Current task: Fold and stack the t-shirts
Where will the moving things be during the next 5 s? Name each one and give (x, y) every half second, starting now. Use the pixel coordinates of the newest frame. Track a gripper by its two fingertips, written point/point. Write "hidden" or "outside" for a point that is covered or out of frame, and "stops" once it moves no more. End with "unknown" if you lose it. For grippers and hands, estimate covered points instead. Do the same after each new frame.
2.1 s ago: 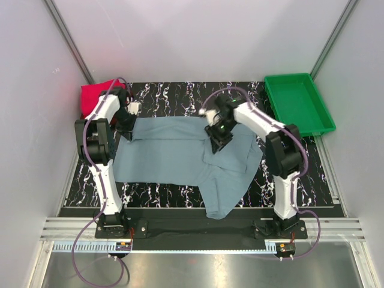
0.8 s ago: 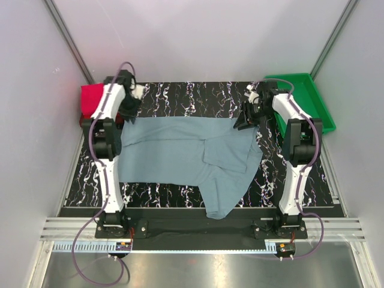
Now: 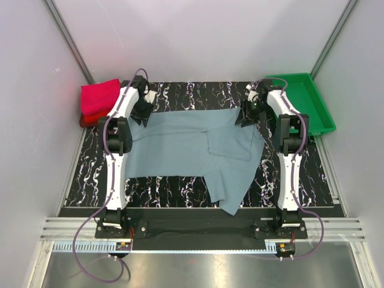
blue-grey t-shirt: (194, 150) (199, 139) (201, 135) (202, 133) stops
robot's left gripper: (140, 125)/(145, 126) (144, 107)/(152, 111) (142, 102)/(151, 107) (142, 104)/(151, 108) (136, 98)/(147, 104) (118, 97)/(132, 101) (119, 122)/(131, 124) stops
robot's right gripper: (237, 125)/(242, 126) (244, 119)/(250, 121) (245, 117)/(251, 118) (245, 111)/(252, 112) (246, 108)/(255, 109) (248, 117)/(256, 107) (247, 179)/(246, 167) (248, 192)/(245, 181) (246, 195)/(243, 185) (244, 195)/(242, 188) (244, 190)/(244, 189)

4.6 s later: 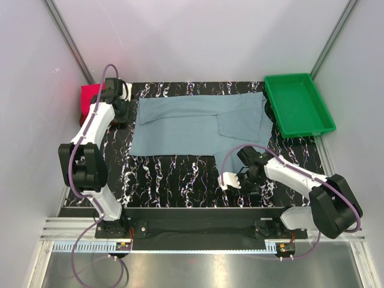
blue-grey t-shirt: (203, 131) (203, 131) (203, 131) (203, 130) (203, 130) (202, 130) (201, 130) (200, 129) (200, 126) (200, 122) (200, 119)
robot's left gripper: (117, 121)/(130, 123) (114, 122)/(126, 123) (122, 151)/(131, 150) (125, 159)/(133, 156) (128, 154)/(133, 152) (132, 153)/(132, 153) (130, 150)/(130, 150) (129, 152)/(129, 152) (127, 138)/(127, 138) (128, 131)/(128, 131) (135, 114)/(135, 114)
robot's right gripper: (245, 195)/(243, 189) (244, 187)/(244, 187) (245, 178)/(245, 178) (245, 177)/(245, 177) (245, 176)/(245, 176) (246, 175)/(246, 175) (255, 161)/(255, 161) (257, 145)/(257, 145) (256, 137)/(256, 137) (256, 107)/(256, 107) (248, 93)/(248, 93)

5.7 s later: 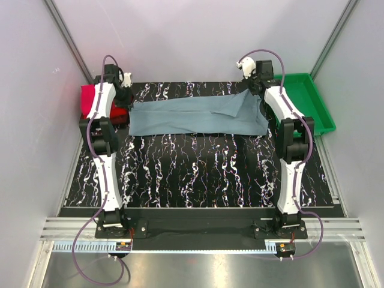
robot's left gripper: (130, 110)/(130, 110) (135, 113)/(135, 113) (124, 101)/(137, 102) (151, 127)/(163, 127) (152, 130)/(163, 130) (152, 130)/(163, 130) (153, 131)/(164, 132) (154, 132)/(165, 134) (148, 117)/(161, 119) (132, 126)/(145, 126) (129, 134)/(142, 133)
robot's right gripper: (252, 88)/(252, 88) (248, 94)/(248, 94) (247, 89)/(255, 84) (224, 106)/(231, 102) (216, 121)/(222, 119) (214, 122)/(220, 120) (213, 103)/(221, 99) (219, 106)/(227, 102) (243, 107)/(251, 108) (250, 126)/(258, 129) (259, 127)/(268, 129)

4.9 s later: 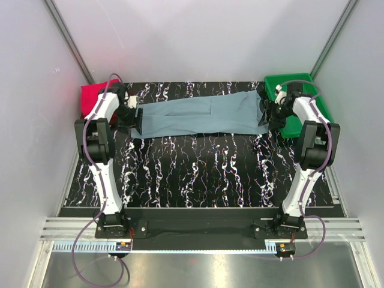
robot's left gripper: (129, 134)/(141, 134) (130, 134)/(139, 134) (135, 137)/(135, 137) (132, 137)/(132, 137) (132, 137)/(132, 137) (132, 138)/(132, 138) (129, 135)/(129, 135) (120, 129)/(130, 128) (143, 115)/(151, 116) (147, 120)/(155, 122) (150, 132)/(159, 134)
robot's right gripper: (259, 125)/(268, 128) (259, 131)/(266, 133) (262, 130)/(262, 130) (264, 129)/(268, 130) (260, 127)/(265, 129) (262, 129)/(262, 129) (266, 128)/(266, 128) (267, 118)/(272, 120) (246, 112)/(250, 114) (239, 119)/(244, 121) (237, 107)/(243, 110)

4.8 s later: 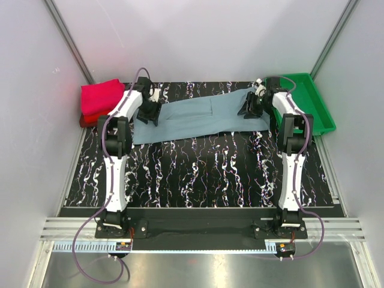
blue-grey t-shirt: (202, 116) (201, 121) (200, 125) (198, 125) (197, 125) (197, 126) (199, 131) (201, 137) (203, 139) stops
robot's left gripper: (148, 124)/(157, 125) (157, 148)/(167, 151) (138, 128)/(150, 130) (130, 137)/(139, 137) (134, 137)/(143, 138) (141, 140)/(141, 140) (148, 155)/(148, 155) (165, 170)/(165, 170) (177, 181)/(177, 181) (186, 182)/(186, 182) (189, 180)/(189, 180)
robot's right gripper: (238, 115)/(243, 117) (235, 102)/(241, 105) (232, 90)/(239, 93) (235, 118)/(242, 123) (235, 122)/(242, 127) (240, 124)/(247, 129) (238, 113)/(246, 117) (238, 110)/(238, 110) (225, 106)/(226, 107) (219, 98)/(228, 100) (231, 133)/(239, 138)

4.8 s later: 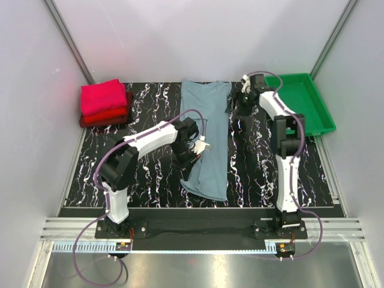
blue-grey t-shirt: (206, 140) (206, 140) (205, 142) (205, 143) (205, 143) (205, 143) (205, 143) (206, 136) (207, 127) (208, 121) (208, 118)
robot's left gripper: (187, 182)/(187, 182) (190, 179)/(190, 179) (185, 184)/(185, 184) (186, 187)/(186, 187) (188, 185)/(188, 185) (188, 185)/(188, 185) (187, 184)/(187, 184) (190, 175)/(190, 175) (186, 148)/(186, 148) (187, 126)/(187, 126) (182, 122)/(185, 123)
robot's right gripper: (226, 112)/(236, 115) (231, 165)/(238, 172) (225, 187)/(232, 193) (220, 193)/(228, 197) (218, 201)/(224, 202) (216, 199)/(221, 200) (223, 200)/(223, 200) (231, 180)/(231, 180) (230, 143)/(230, 143) (229, 127)/(229, 127) (224, 123)/(228, 123)

